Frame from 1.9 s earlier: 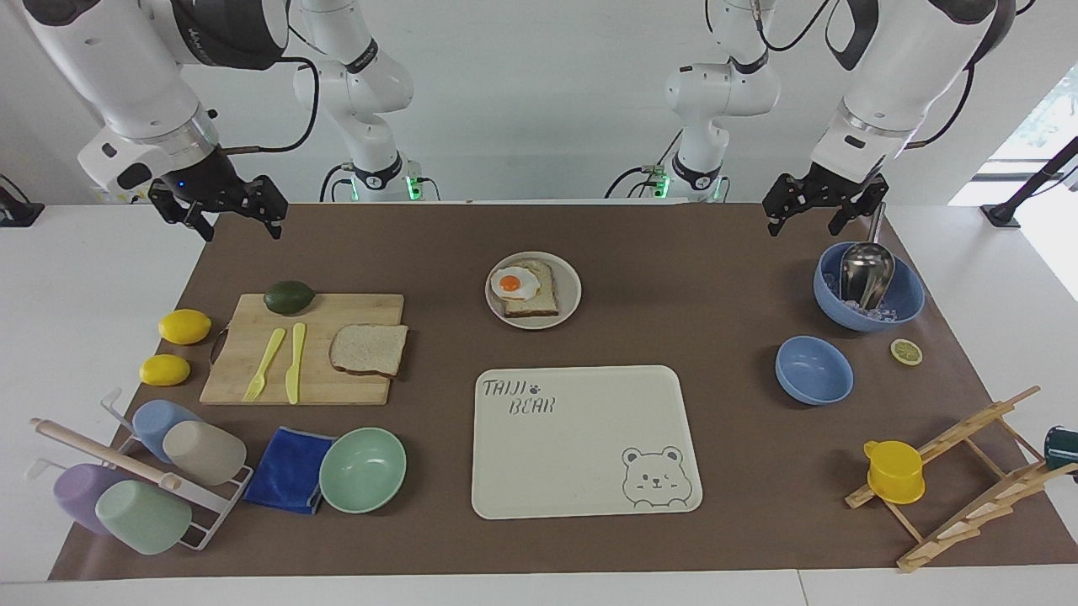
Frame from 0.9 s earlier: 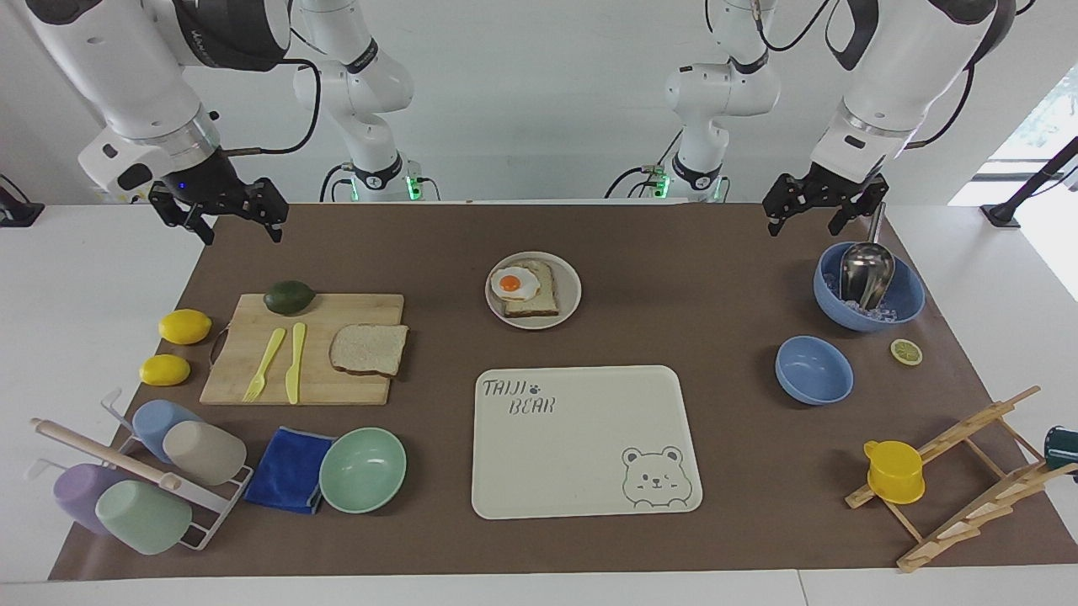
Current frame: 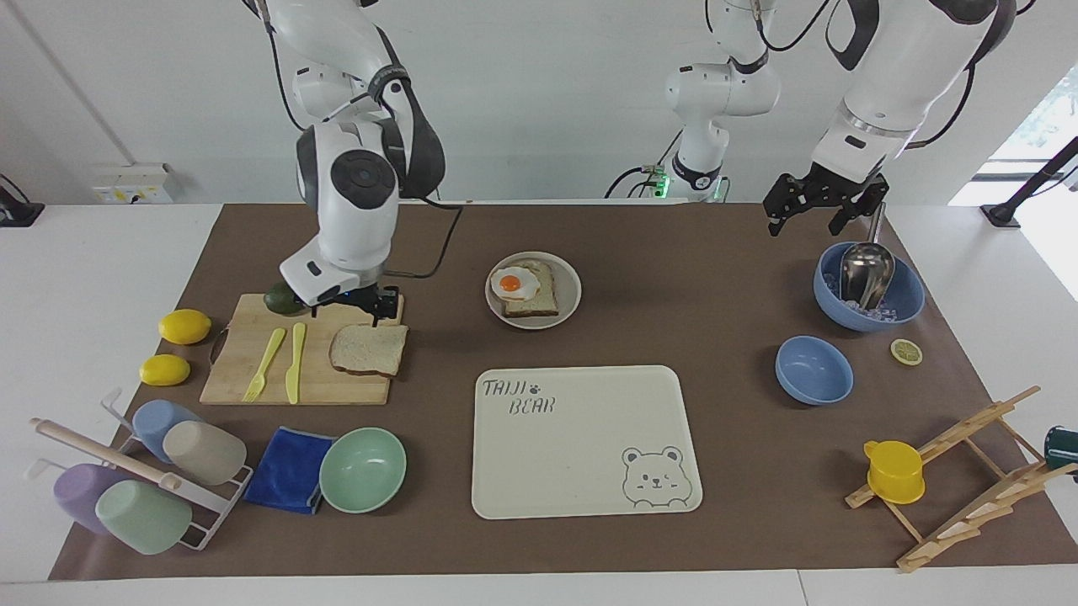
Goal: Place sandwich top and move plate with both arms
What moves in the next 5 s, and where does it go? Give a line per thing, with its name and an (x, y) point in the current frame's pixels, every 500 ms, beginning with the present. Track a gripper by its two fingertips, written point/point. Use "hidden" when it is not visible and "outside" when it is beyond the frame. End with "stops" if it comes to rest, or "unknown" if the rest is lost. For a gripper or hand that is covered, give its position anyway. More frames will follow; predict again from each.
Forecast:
plain bread slice: (369, 348) (367, 348) (366, 348) (366, 348) (366, 348) (364, 348) (374, 344) (432, 320) (497, 292) (518, 284) (522, 288)
robot's right gripper: (315, 311)/(370, 320) (375, 339)/(421, 352) (374, 343)/(419, 356) (376, 341)/(420, 353) (376, 337)/(419, 349) (381, 339)/(406, 346) (393, 333)/(400, 335) (445, 302)/(448, 303) (514, 272)/(518, 273) (538, 269)/(542, 270) (540, 272)/(553, 275)

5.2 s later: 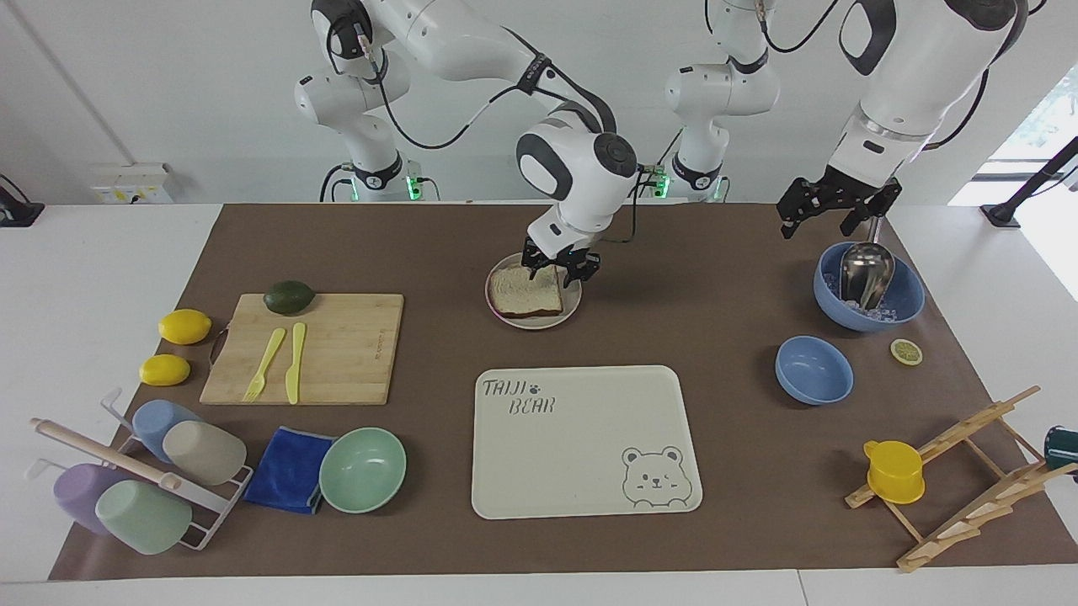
robot's left gripper: (789, 234)/(844, 231) (773, 242)/(826, 240) (722, 253)/(772, 251) (644, 270)/(690, 270) (594, 295)/(637, 298) (578, 296)/(614, 300) (570, 291)/(600, 292) (570, 290)/(590, 290) (575, 290)/(584, 290) stops
robot's right gripper: (529, 275)/(559, 283) (427, 297)/(479, 305) (338, 292)/(393, 299) (283, 263)/(341, 269) (248, 244)/(309, 246) (227, 241)/(286, 245) (228, 243)/(287, 245) (224, 242)/(283, 245) (216, 241)/(274, 245) stops

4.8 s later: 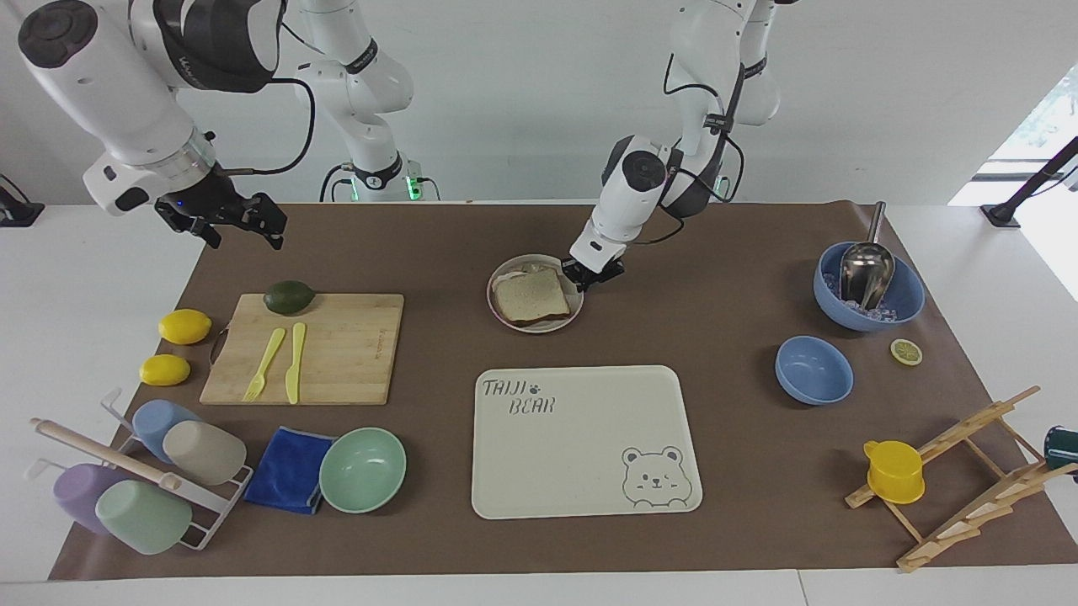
plain bread slice: (531, 296) (535, 311) (555, 332) (563, 387) (568, 420) (573, 428) stops
round white plate: (536, 295) (540, 306) (558, 326) (564, 379) (570, 412) (574, 421) stops
bread slice with fried egg: (531, 295) (535, 308) (553, 328) (560, 382) (565, 415) (569, 423) stops
robot's left gripper: (577, 290)/(579, 290) (584, 293)/(585, 293) (610, 309)/(612, 309) (613, 362)/(614, 362) (623, 396)/(624, 396) (626, 406)/(627, 406) (620, 410)/(638, 409) (650, 404)/(695, 400) (703, 335)/(754, 331) (738, 271)/(791, 266) (749, 233)/(802, 228)

